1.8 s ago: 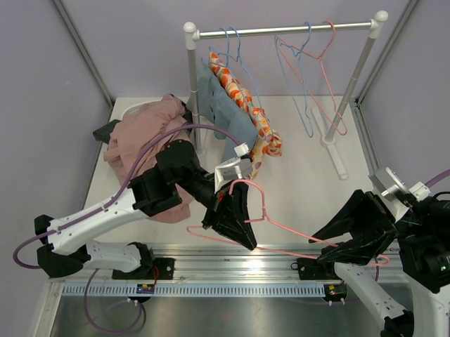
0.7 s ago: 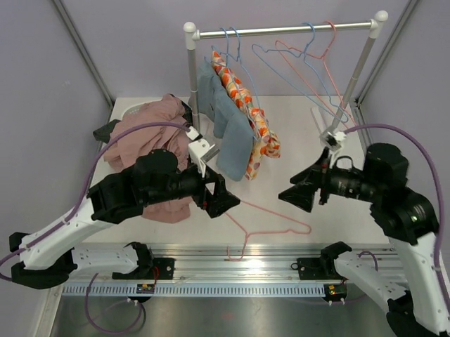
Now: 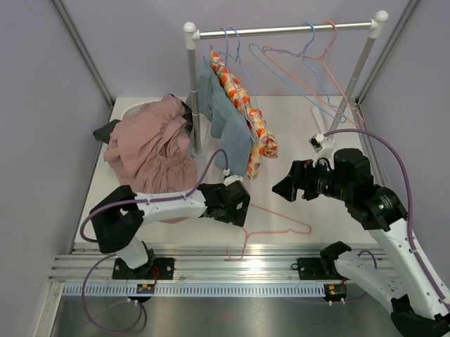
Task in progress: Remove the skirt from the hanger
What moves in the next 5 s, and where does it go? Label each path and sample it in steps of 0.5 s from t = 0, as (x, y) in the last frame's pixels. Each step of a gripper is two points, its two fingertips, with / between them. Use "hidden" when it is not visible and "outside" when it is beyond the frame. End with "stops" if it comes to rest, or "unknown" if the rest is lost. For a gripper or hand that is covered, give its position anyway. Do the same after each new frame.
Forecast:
pink wire hanger: (262, 223) (262, 223) (274, 225) (271, 232) (271, 232) (271, 232) (271, 232) (275, 230) (267, 226) (248, 180) (249, 184)
robot's left gripper: (216, 215)/(239, 221) (220, 214)/(238, 215) (253, 210)/(253, 210) (246, 222)/(246, 222) (239, 213)/(248, 216) (259, 251)/(269, 258) (263, 254)/(266, 256) (269, 250)/(271, 251) (268, 250)/(269, 250) (231, 195)/(231, 195) (234, 196)/(234, 196)
robot's right gripper: (274, 188)/(292, 184) (278, 194)/(297, 188) (279, 197)/(298, 190) (277, 205)/(292, 193) (273, 196)/(289, 186) (278, 199)/(295, 189) (282, 206)/(299, 196) (282, 207)/(299, 198) (281, 208)/(299, 198) (267, 196)/(280, 182) (256, 184)/(277, 167)

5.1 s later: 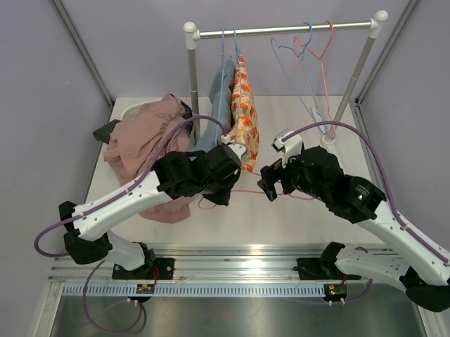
pink wire hanger: (250, 185) (249, 182) (251, 180) (250, 188) (262, 188) (269, 197) (274, 180) (289, 121) (291, 113) (290, 77) (282, 78)
orange floral skirt: (243, 121) (240, 120) (242, 117) (243, 116) (247, 119) (253, 123) (250, 123) (240, 125) (237, 122) (241, 119) (247, 120)
blue wire hanger: (239, 83) (236, 83) (237, 83) (237, 83) (245, 84) (251, 83) (248, 82) (238, 83) (238, 83) (242, 83) (247, 83)
robot's left gripper: (228, 198)/(228, 198) (230, 198)/(230, 198) (232, 192)/(233, 192) (223, 195)/(223, 195) (204, 182)/(230, 193) (163, 167)/(190, 175) (168, 170)/(196, 178) (169, 170)/(197, 178) (175, 172)/(202, 180) (178, 174)/(205, 183) (182, 173)/(209, 183)
robot's right gripper: (259, 182)/(281, 165) (250, 190)/(268, 168) (243, 204)/(257, 182) (241, 198)/(241, 198) (249, 199)/(249, 199) (293, 195)/(293, 195) (275, 205)/(275, 205) (284, 129)/(284, 129) (281, 118)/(281, 118) (279, 80)/(279, 80) (273, 75)/(273, 75)

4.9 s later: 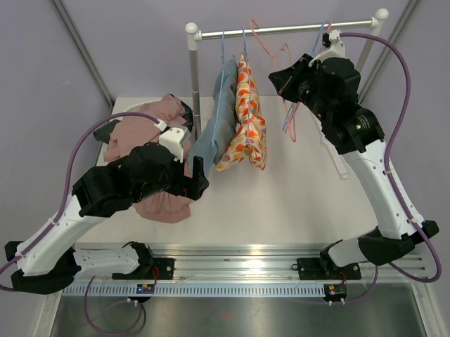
pink wire hanger: (283, 77) (280, 79) (263, 81) (268, 83) (271, 81) (271, 81) (265, 79) (264, 79) (268, 81) (270, 82) (273, 82)
orange floral skirt: (247, 121) (247, 118) (250, 117) (252, 119) (256, 114) (253, 115) (256, 113) (254, 110) (253, 113) (253, 116) (253, 120)
blue denim skirt: (217, 121) (216, 121) (221, 120) (221, 123) (226, 121) (227, 124) (228, 124) (229, 123) (229, 123) (227, 123) (222, 120)
blue wire hanger: (221, 85) (224, 85) (227, 86) (229, 86) (230, 86) (231, 86) (233, 86) (233, 85) (232, 86) (231, 86) (226, 86)
robot's left gripper: (181, 173)/(208, 183) (186, 173)/(213, 183) (187, 175)/(213, 184) (189, 174)/(216, 184) (188, 176)/(214, 186) (189, 176)/(215, 186) (189, 176)/(215, 186) (188, 177)/(214, 186) (188, 177)/(214, 186) (187, 177)/(214, 186) (192, 173)/(218, 183)
robot's right gripper: (273, 76)/(273, 76) (273, 79)/(273, 79) (278, 74)/(301, 86) (229, 71)/(254, 71) (233, 86)/(259, 85) (240, 68)/(266, 66) (232, 76)/(258, 72) (234, 75)/(261, 71) (244, 68)/(271, 65) (246, 73)/(263, 72) (253, 77)/(253, 77)

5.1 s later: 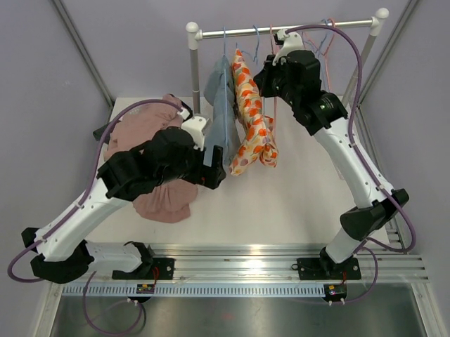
orange floral skirt: (253, 121) (270, 114) (272, 130) (250, 165) (231, 221) (171, 184) (150, 136) (158, 138) stops
blue denim skirt: (221, 119) (224, 116) (219, 117) (220, 119) (221, 118) (223, 122) (229, 125) (235, 123) (233, 122) (235, 124) (243, 127)
blue wire hanger: (255, 81) (282, 75) (284, 84) (274, 81) (270, 71) (257, 81) (264, 86) (261, 81) (259, 80) (262, 82) (264, 84)
blue wire hanger: (225, 86) (223, 86) (220, 86) (222, 86) (221, 86) (224, 87) (232, 87) (236, 83) (235, 84) (239, 83) (247, 83)
robot's left gripper: (199, 165)/(225, 175) (249, 166)/(272, 185) (269, 168)/(269, 168) (199, 219)/(199, 219) (195, 220)/(195, 220) (153, 134)/(153, 134) (116, 62)/(116, 62) (125, 115)/(149, 107) (116, 132)/(143, 123) (184, 132)/(207, 136) (231, 133)/(248, 143)
robot's right gripper: (257, 78)/(257, 78) (286, 76)/(286, 76) (286, 89)/(286, 89) (279, 78)/(279, 78) (274, 59)/(274, 59) (258, 78)/(258, 78) (253, 87)/(278, 88) (239, 67)/(264, 60) (221, 85)/(241, 79) (233, 88)/(233, 88) (242, 79)/(242, 79)

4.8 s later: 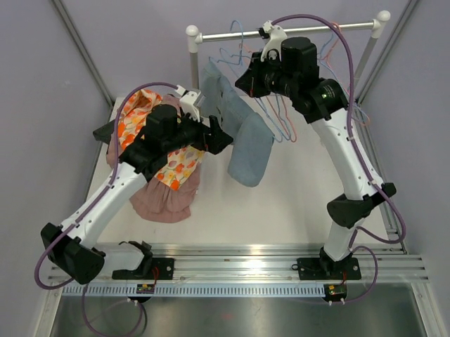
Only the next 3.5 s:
blue denim skirt: (240, 127) (246, 127) (241, 132) (236, 180) (209, 203) (181, 181) (159, 157) (159, 159)
blue wire hanger: (263, 84) (265, 84) (264, 84) (262, 81) (260, 79) (260, 80) (259, 82) (251, 84)
blue wire hanger: (244, 81) (250, 85) (252, 84) (252, 71) (248, 67) (248, 73) (251, 81) (240, 83)
robot's left gripper: (213, 131)/(233, 139) (254, 144)/(262, 151) (240, 157)/(240, 157) (224, 237)/(224, 237) (210, 180)/(210, 180) (138, 87)/(138, 87) (127, 89)/(152, 84) (109, 90)/(138, 83)
robot's right gripper: (237, 83)/(237, 83) (245, 82)/(245, 82) (245, 86)/(245, 86) (241, 78)/(241, 78) (242, 62)/(242, 62) (240, 88)/(240, 88) (235, 96)/(258, 95) (241, 103)/(263, 98)

